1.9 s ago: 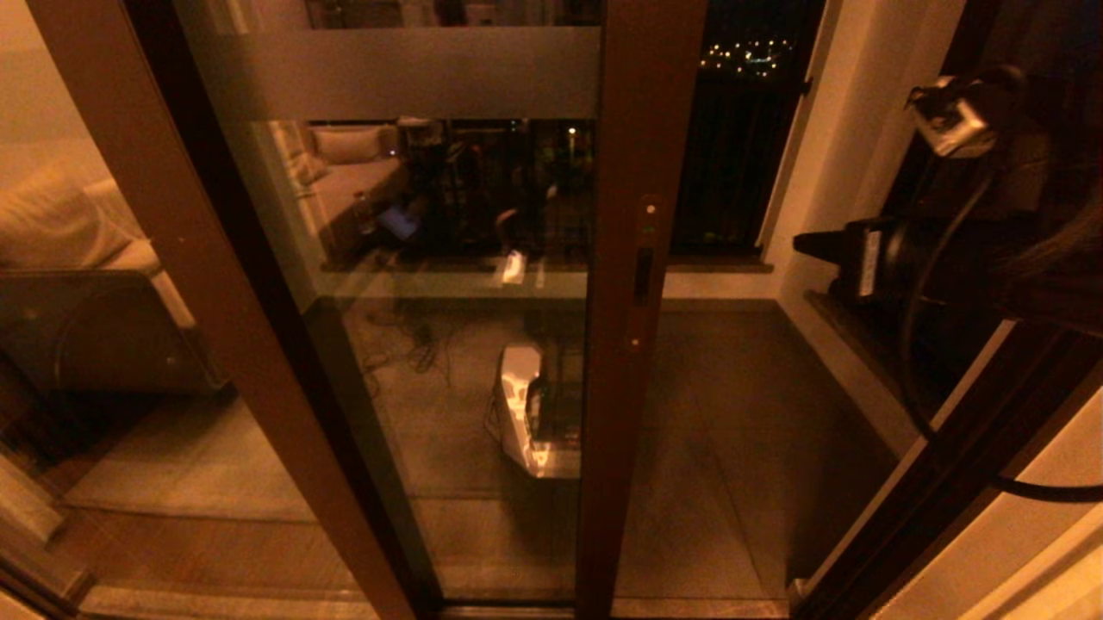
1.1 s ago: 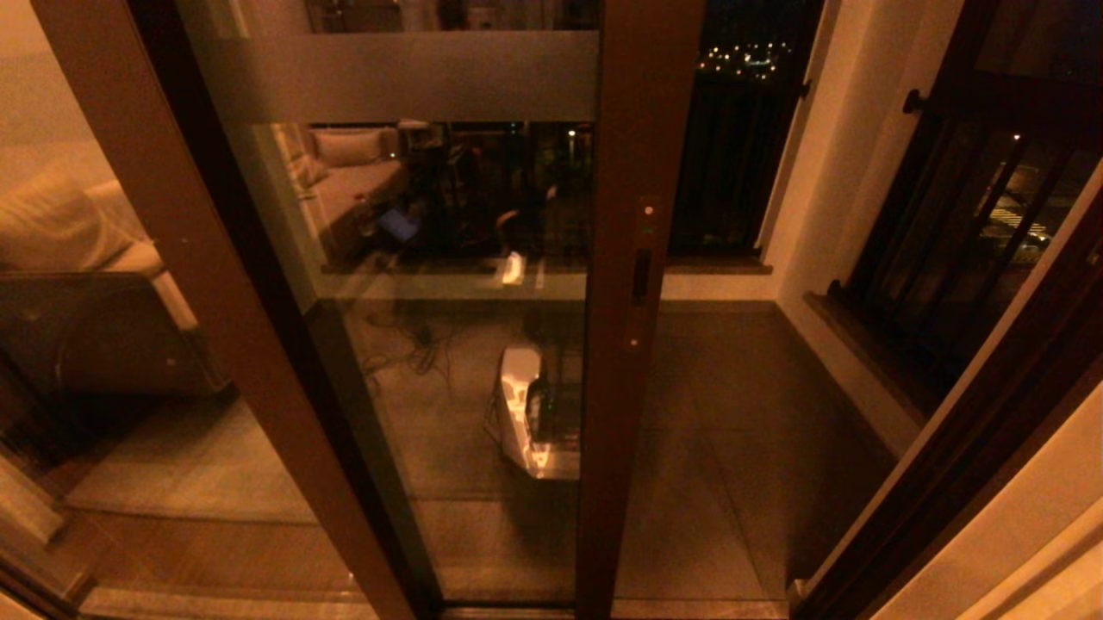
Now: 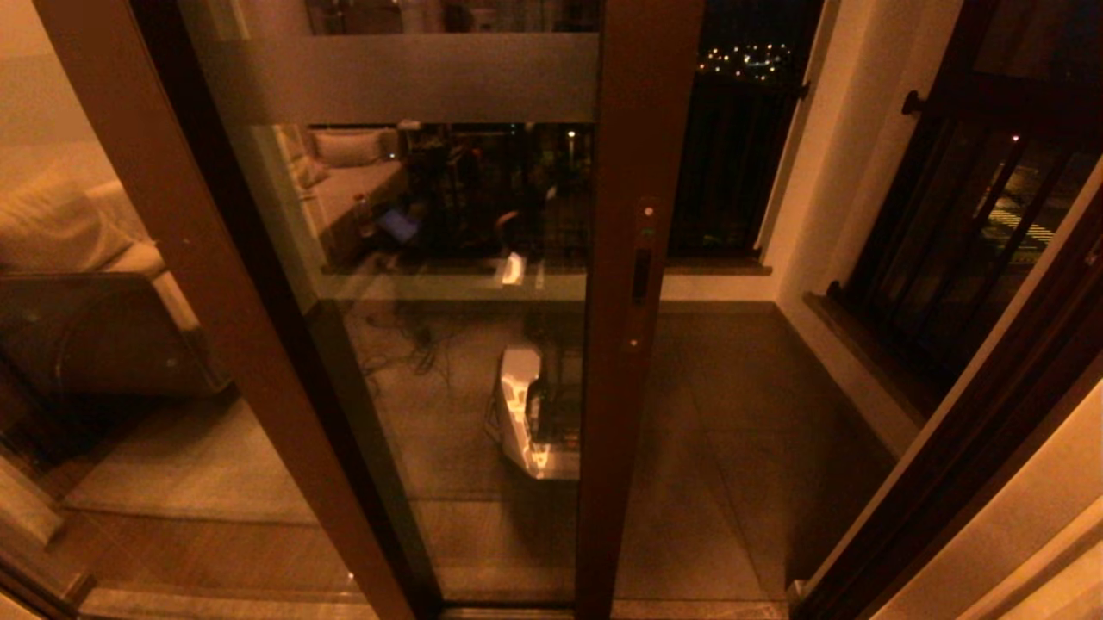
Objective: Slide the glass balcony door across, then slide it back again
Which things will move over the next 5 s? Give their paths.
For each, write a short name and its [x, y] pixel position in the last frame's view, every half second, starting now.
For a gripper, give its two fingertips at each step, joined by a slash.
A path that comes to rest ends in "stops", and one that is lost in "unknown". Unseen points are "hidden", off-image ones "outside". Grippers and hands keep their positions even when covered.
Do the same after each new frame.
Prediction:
robot's left gripper: outside outside outside outside outside outside [275, 94]/[279, 94] [557, 147]/[562, 147] [700, 154]/[704, 154] [734, 208]/[737, 209] [719, 236]/[723, 236]

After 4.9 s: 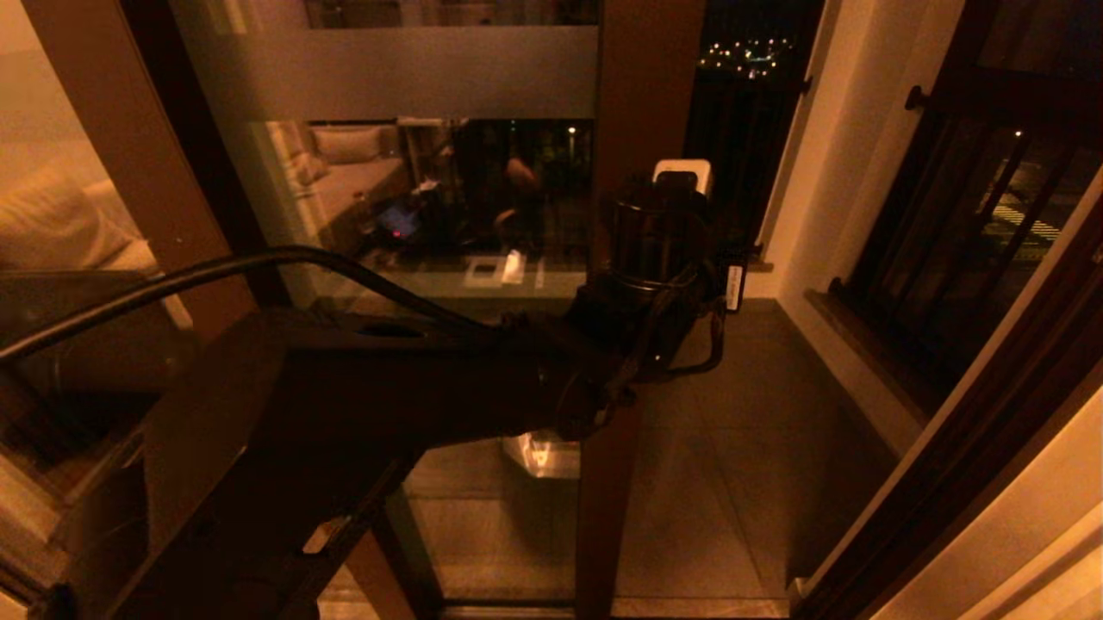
brown-framed sliding glass door: [458, 293] [456, 293] [451, 293] [439, 293] [419, 293] [392, 294] [369, 295] [358, 295] [346, 296] [334, 297] [322, 298]
robot's left gripper: [721, 231]/[724, 231] [694, 252]/[697, 252] [655, 245]/[657, 246] [633, 239]/[636, 239] [608, 229]/[610, 229] [564, 236]/[567, 236] [535, 222]/[538, 222] [507, 229]/[510, 229] [479, 232]/[481, 232] [457, 230]/[460, 230] [439, 229]/[441, 229]

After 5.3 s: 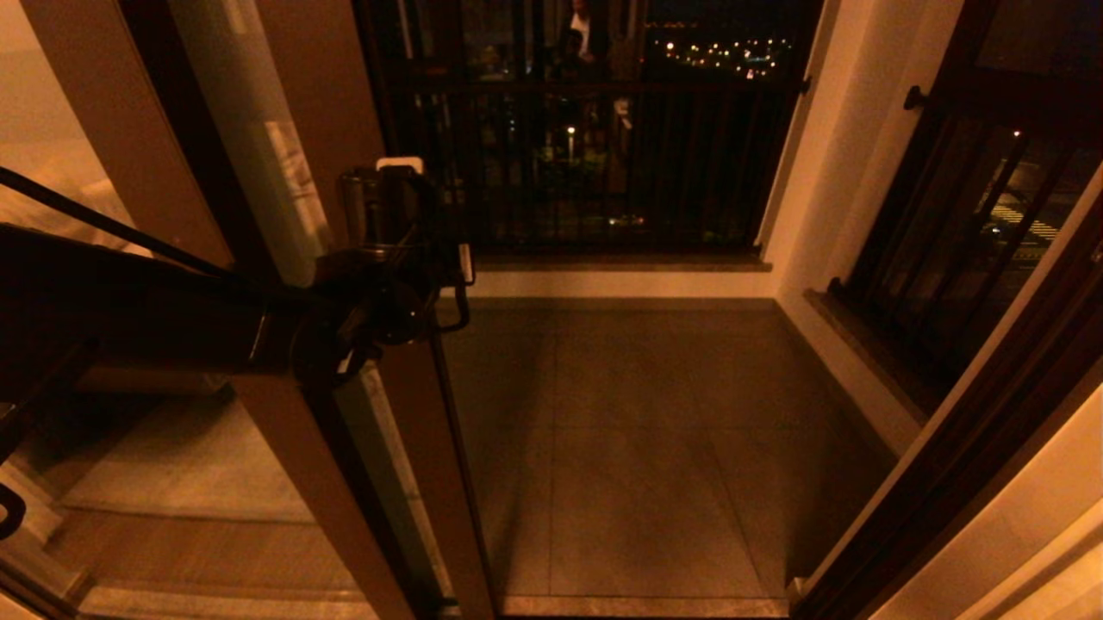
brown-framed sliding glass door: [315, 298] [309, 299] [302, 299] [296, 300] [291, 300] [287, 300] stops
robot's left gripper: [433, 232]/[435, 232] [415, 229]/[418, 229] [405, 231]/[408, 231] [394, 234]/[397, 234] [379, 238]/[382, 238] [367, 244]/[370, 243] [361, 243]/[364, 243] [375, 205]/[378, 204] [318, 226]/[321, 226] [277, 280]/[280, 280] [291, 297]/[318, 294]

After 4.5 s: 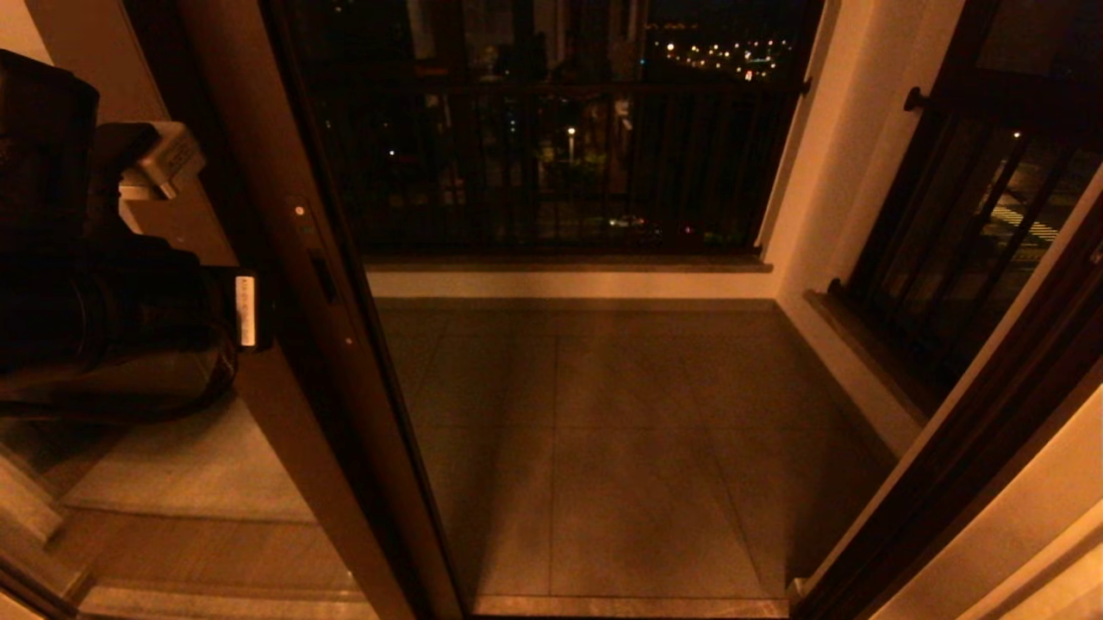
robot's left gripper: [277, 280]/[281, 280] [292, 296]/[314, 294] [292, 280]/[362, 269] [323, 286]/[402, 275] [325, 276]/[407, 265] [331, 277]/[414, 266] [323, 268]/[409, 257] [332, 265]/[415, 254] [342, 264]/[423, 253] [351, 265]/[432, 255] [361, 264]/[443, 255]

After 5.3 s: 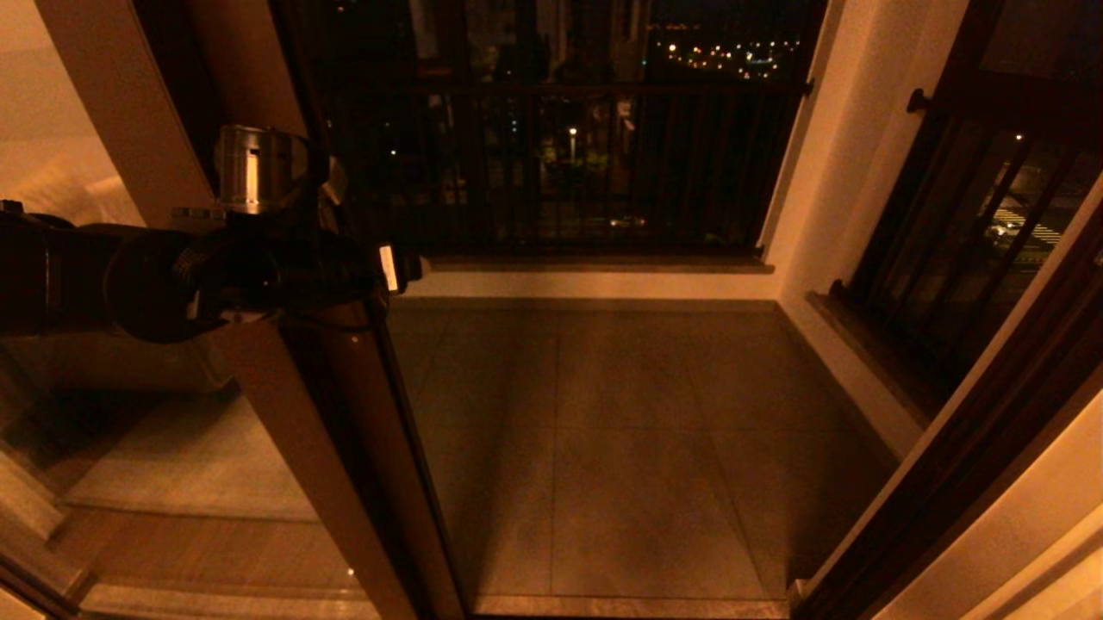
brown-framed sliding glass door: [284, 300] [293, 299] [303, 298] stops
robot's left gripper: [368, 261]/[450, 251] [384, 259]/[467, 251] [402, 261]/[486, 254] [422, 272]/[507, 269] [422, 280]/[509, 281] [379, 252]/[453, 254] [386, 246]/[458, 248] [383, 263]/[456, 266] [395, 265]/[466, 267] [404, 267]/[473, 270] [417, 267]/[486, 271]

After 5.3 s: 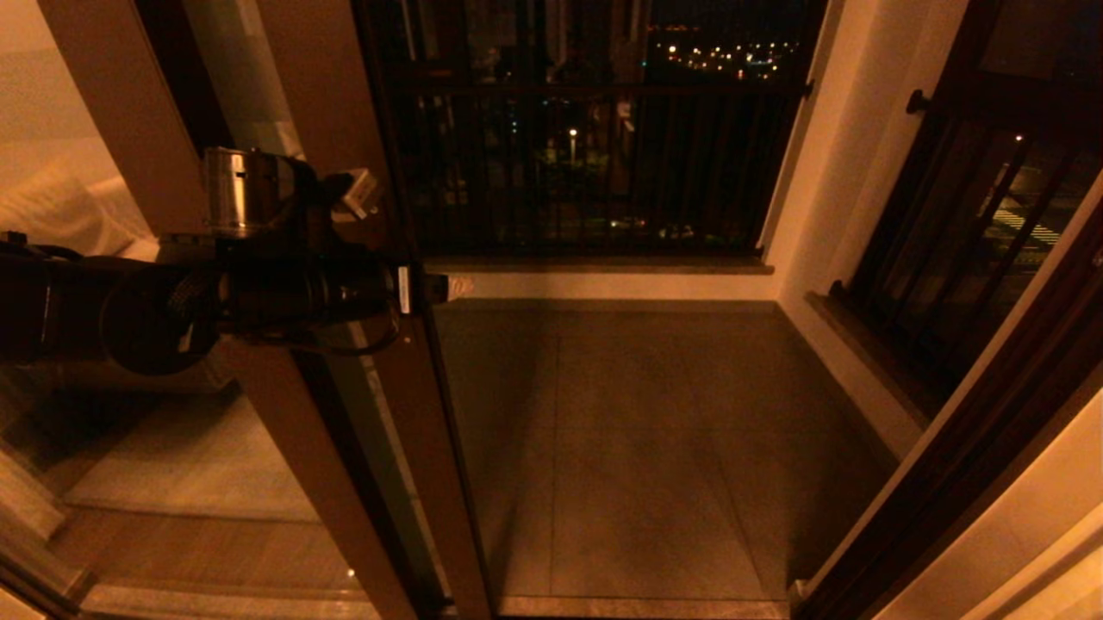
brown-framed sliding glass door: [314, 298] [327, 297] [338, 296] [349, 296] [359, 296] [367, 296] [373, 296] [377, 296] [383, 295] [392, 294] [400, 293]
robot's left gripper: [426, 265]/[496, 270] [445, 265]/[516, 272] [462, 268]/[533, 277] [473, 275]/[547, 286] [492, 268]/[566, 279] [512, 270]/[587, 284] [523, 272]/[600, 287] [532, 273]/[610, 288] [548, 274]/[629, 292] [555, 277]/[637, 295] [562, 275]/[644, 294]

